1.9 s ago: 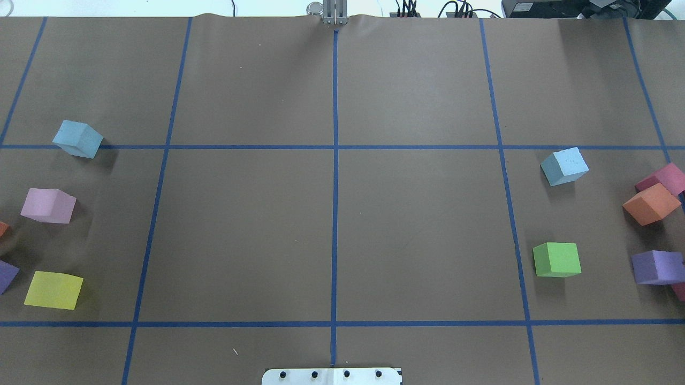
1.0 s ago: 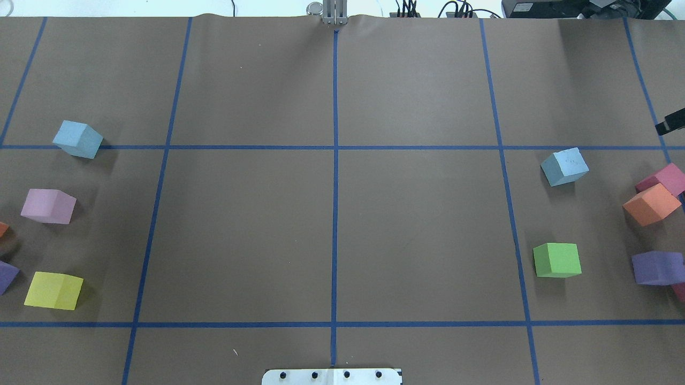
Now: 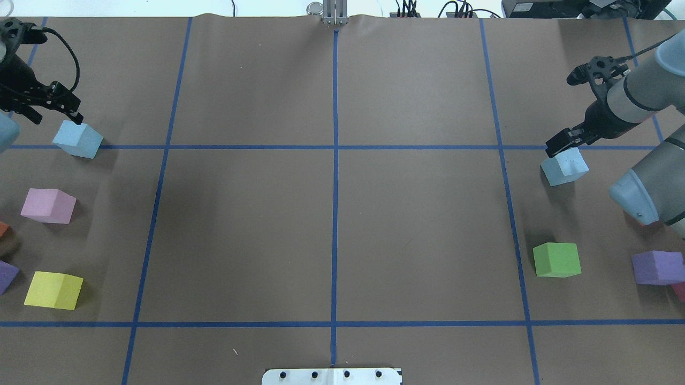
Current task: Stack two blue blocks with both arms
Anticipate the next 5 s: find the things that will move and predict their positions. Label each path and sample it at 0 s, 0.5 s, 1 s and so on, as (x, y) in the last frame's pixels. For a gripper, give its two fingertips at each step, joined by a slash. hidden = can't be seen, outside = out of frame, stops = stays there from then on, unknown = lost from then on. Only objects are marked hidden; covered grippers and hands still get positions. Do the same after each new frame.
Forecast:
light blue block: (78, 139) (78, 139) (78, 139) (78, 139) (78, 139) (81, 139) (82, 139) (83, 139) (85, 138) (86, 127) (100, 109)
light blue block: (564, 167) (564, 167) (564, 167) (564, 167) (564, 167) (564, 167) (564, 167) (564, 167) (563, 167) (539, 160) (448, 160)
robot's left gripper: (41, 120)/(79, 121) (45, 127)/(83, 130) (55, 132)/(91, 135) (53, 133)/(89, 138) (61, 137)/(93, 141) (69, 139)/(92, 142) (71, 138)/(93, 140) (71, 138)/(92, 141) (74, 137)/(94, 139) (74, 126)/(95, 127) (89, 109)/(110, 107)
robot's right gripper: (550, 153)/(585, 140) (551, 156)/(587, 145) (553, 156)/(589, 144) (553, 156)/(589, 144) (554, 156)/(590, 144) (555, 160)/(590, 149) (540, 163)/(574, 153) (543, 164)/(574, 155) (550, 165)/(571, 157) (529, 153)/(551, 146) (437, 150)/(461, 146)

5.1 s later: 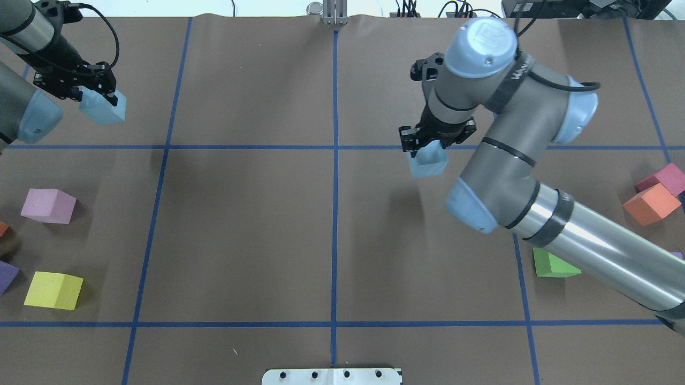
light blue block: (103, 105) (121, 101) (145, 112) (167, 117) (189, 122) (240, 134) (299, 146) (320, 156) (322, 166) stops
light blue block: (427, 159) (358, 166) (336, 172) (327, 176) stops
robot's left gripper: (93, 106)/(115, 103) (111, 102)/(133, 96) (136, 114)/(158, 108) (157, 120)/(179, 112) (182, 124)/(203, 115) (238, 139)/(260, 132) (288, 145)/(310, 140) (310, 155)/(332, 152) (309, 164)/(332, 161) (296, 159)/(336, 155) (272, 136)/(315, 128)
robot's right gripper: (414, 153)/(438, 149) (343, 158)/(368, 157) (325, 165)/(348, 166) (315, 169)/(342, 170) (309, 164)/(349, 165) (358, 126)/(399, 129) (409, 110)/(450, 110) (421, 109)/(461, 108) (422, 109)/(462, 108) (424, 107)/(464, 105) (464, 91)/(505, 92)

